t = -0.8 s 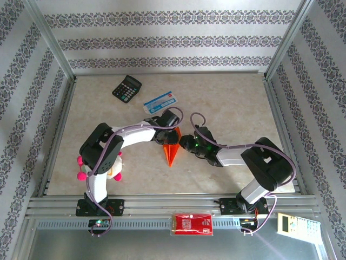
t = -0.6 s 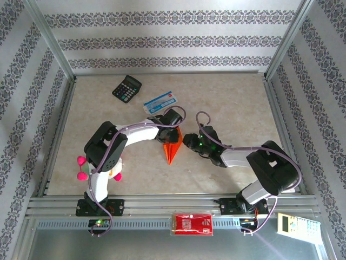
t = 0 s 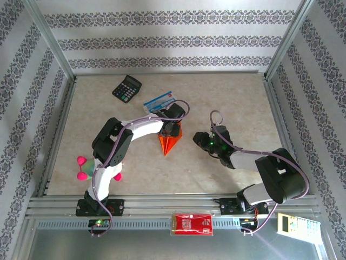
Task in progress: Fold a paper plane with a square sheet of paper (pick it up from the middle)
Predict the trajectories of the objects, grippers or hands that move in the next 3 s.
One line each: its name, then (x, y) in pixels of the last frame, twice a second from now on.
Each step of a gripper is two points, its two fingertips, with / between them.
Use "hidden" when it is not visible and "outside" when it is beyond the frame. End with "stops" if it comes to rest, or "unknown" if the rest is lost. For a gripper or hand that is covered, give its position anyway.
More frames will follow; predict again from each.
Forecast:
robot's left gripper: (166, 132)/(175, 133) (164, 130)/(175, 131) (164, 129)/(176, 130) (158, 116)/(171, 117) (102, 113)/(121, 109) (95, 129)/(113, 125) (100, 124)/(118, 122)
robot's right gripper: (194, 137)/(196, 138) (195, 137)/(197, 139) (197, 137)/(200, 139) (205, 122)/(212, 124) (231, 111)/(252, 114) (230, 119)/(249, 121) (230, 120)/(248, 122)

